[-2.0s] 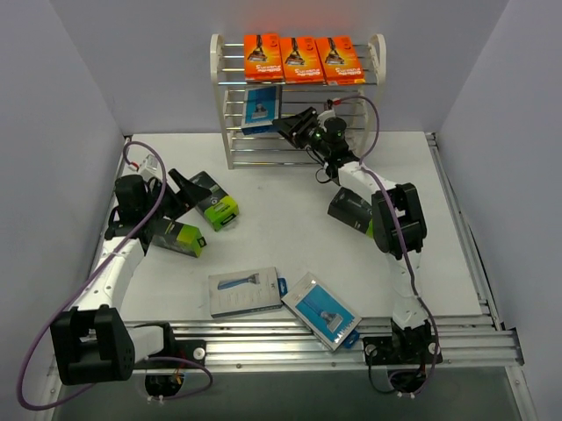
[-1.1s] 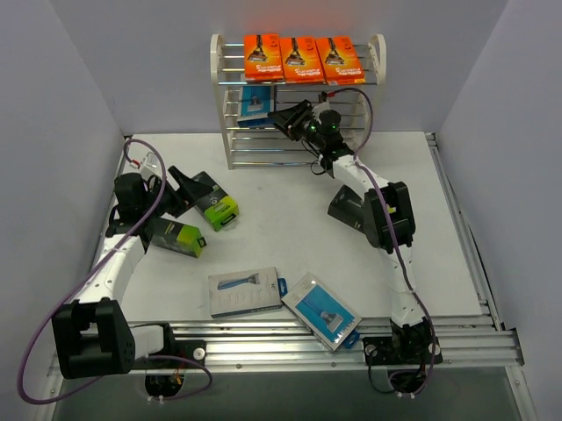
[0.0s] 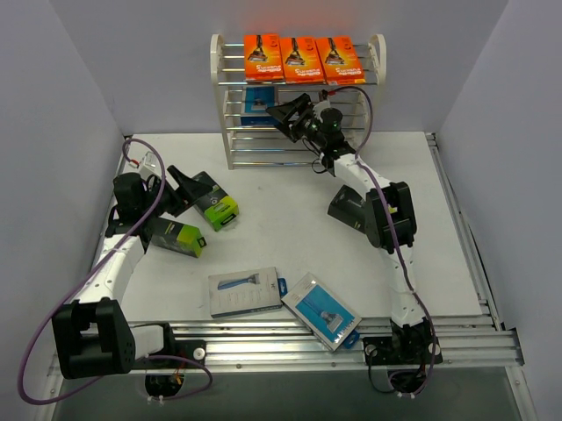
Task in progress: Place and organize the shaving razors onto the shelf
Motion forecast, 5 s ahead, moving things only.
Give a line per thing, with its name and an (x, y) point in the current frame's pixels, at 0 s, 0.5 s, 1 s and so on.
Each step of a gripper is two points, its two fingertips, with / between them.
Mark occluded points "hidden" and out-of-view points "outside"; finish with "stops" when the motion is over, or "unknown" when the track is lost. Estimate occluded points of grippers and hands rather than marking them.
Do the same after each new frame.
robot's right gripper: (268, 109)/(274, 121) (269, 111)/(278, 125) (270, 117)/(280, 131) (270, 116)/(280, 131) (271, 118)/(280, 132) (273, 117)/(282, 131) (274, 117)/(282, 131) (271, 108)/(279, 122) (268, 107)/(276, 121) (272, 127)/(280, 141) (280, 154)/(290, 163)

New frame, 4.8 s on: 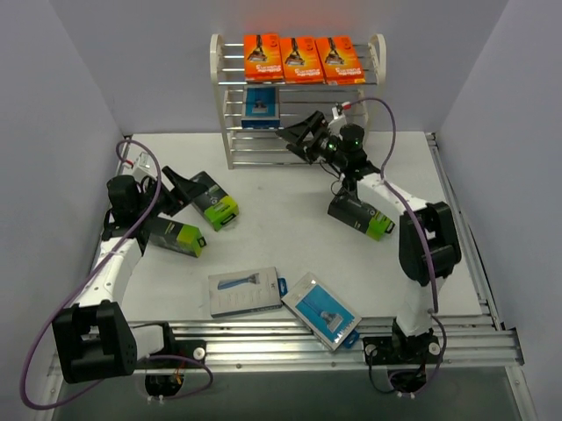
blue razor box: (321, 311) (321, 311) (321, 311) (319, 308) (316, 304) (313, 299) (306, 281) (286, 267) stops
grey razor box: (246, 292) (246, 292) (246, 292) (244, 292) (240, 291) (236, 290) (231, 286) (219, 283) stops
robot's left gripper: (194, 197)/(207, 187) (193, 201)/(209, 191) (205, 204)/(225, 198) (205, 205)/(225, 199) (208, 206)/(227, 200) (210, 207)/(228, 201) (209, 206)/(227, 199) (209, 205)/(226, 198) (208, 203)/(226, 197) (212, 197)/(231, 190) (233, 193)/(253, 189)
robot's right gripper: (277, 133)/(285, 144) (285, 218)/(299, 220) (306, 266)/(324, 264) (304, 298)/(326, 294) (306, 293)/(327, 290) (296, 280)/(317, 278) (283, 250)/(304, 249) (282, 223)/(305, 223) (301, 236)/(325, 240) (298, 270)/(319, 276) (295, 282)/(315, 290)

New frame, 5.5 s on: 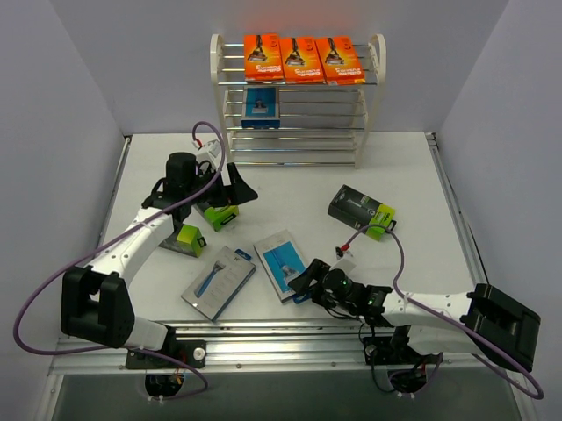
blue razor box: (284, 267) (279, 264) (284, 258) (287, 251) (289, 240) (288, 224) (286, 206) (285, 189) (290, 183) (282, 180) (273, 186)
robot's left gripper: (237, 197)/(257, 195) (237, 197)/(257, 195) (238, 197)/(257, 195) (238, 197)/(257, 195) (237, 197)/(257, 195) (233, 191)/(250, 186) (237, 193)/(250, 186) (240, 197)/(252, 189) (241, 189)/(267, 202) (250, 203)/(278, 221) (261, 211)/(289, 229)
robot's right gripper: (291, 284)/(305, 292) (292, 287)/(296, 290) (300, 280)/(303, 282) (309, 263)/(311, 264) (315, 239)/(316, 240) (314, 218)/(314, 218) (312, 209)/(312, 209) (304, 177)/(304, 177) (304, 168)/(304, 168) (298, 164)/(298, 164) (284, 173)/(284, 173)

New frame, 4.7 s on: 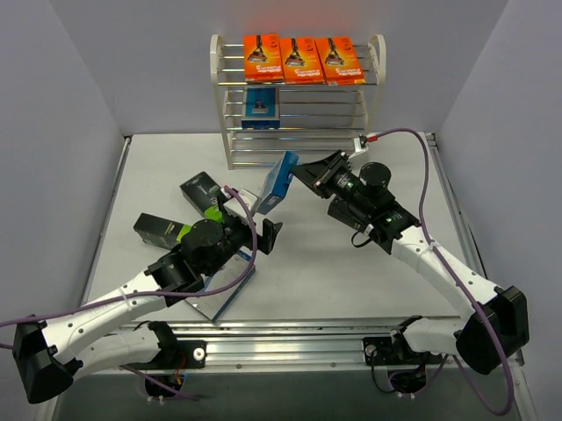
blue razor box: (278, 182) (269, 189) (268, 191) (260, 194) (252, 210) (246, 223) (251, 225) (255, 228) (260, 233) stops
robot's left gripper: (253, 205)/(282, 223) (249, 208)/(276, 220) (249, 212)/(263, 219) (242, 208)/(255, 217) (228, 223)/(240, 234) (226, 231)/(235, 244) (242, 232)/(248, 244) (248, 235)/(252, 245) (252, 243)/(255, 253) stops
robot's right gripper: (291, 168)/(291, 168) (282, 175)/(282, 175) (286, 180)/(286, 180) (300, 174)/(303, 184) (306, 200)/(308, 213) (307, 200)/(305, 216) (299, 200)/(304, 216) (298, 212)/(306, 226) (302, 203)/(308, 217) (297, 213)/(301, 223) (297, 218)/(298, 222)

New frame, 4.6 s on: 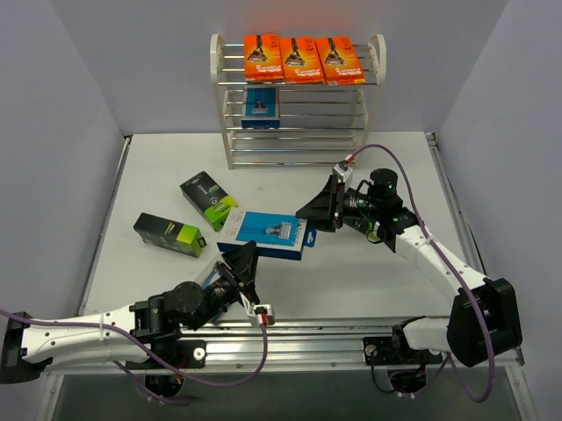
blue razor box: (263, 234) (263, 234) (263, 234) (270, 236) (279, 231) (291, 219) (299, 214) (305, 210) (302, 207) (298, 205) (297, 202)
robot's left gripper: (256, 243)/(258, 253) (254, 244)/(257, 253) (253, 244)/(257, 256) (252, 242)/(260, 268) (248, 232)/(264, 262) (245, 230)/(270, 261) (250, 228)/(261, 231) (258, 225)/(265, 227) (260, 205)/(267, 206) (262, 194)/(268, 196) (258, 188)/(271, 191)
robot's right gripper: (297, 215)/(299, 223) (297, 219)/(298, 223) (298, 218)/(298, 223) (302, 216)/(301, 222) (309, 213)/(309, 218) (326, 200)/(326, 206) (341, 192)/(341, 197) (345, 201)/(344, 206) (333, 216)/(333, 221) (323, 221)/(324, 225) (312, 227)/(312, 230)

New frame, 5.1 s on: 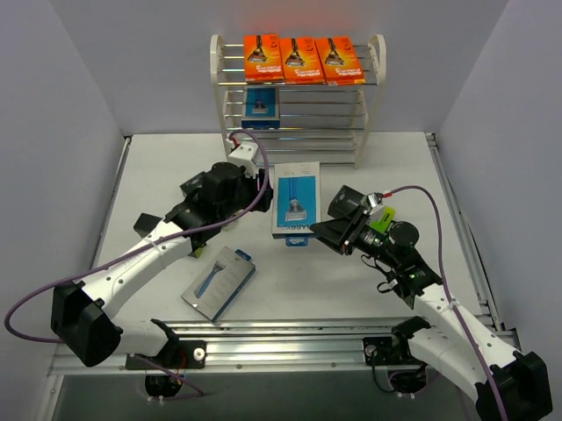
blue razor box: (297, 201) (297, 200) (296, 185) (307, 151) (306, 133) (304, 119) (301, 114) (299, 108) (299, 109) (301, 113) (302, 116)
robot's left gripper: (255, 188)/(274, 193) (238, 187)/(268, 192) (230, 186)/(258, 191) (203, 180)/(237, 184) (176, 175)/(211, 175) (161, 174)/(195, 170) (165, 176)/(199, 173) (166, 176)/(200, 174) (169, 177)/(202, 175) stops
robot's right gripper: (311, 227)/(312, 231) (311, 227)/(312, 230) (307, 206)/(309, 210) (317, 174)/(319, 179) (316, 153)/(318, 157) (311, 136)/(314, 140) (309, 128)/(312, 132) (309, 121)/(311, 126) (308, 120)/(311, 127) (307, 122)/(314, 133) (308, 127)/(315, 140)

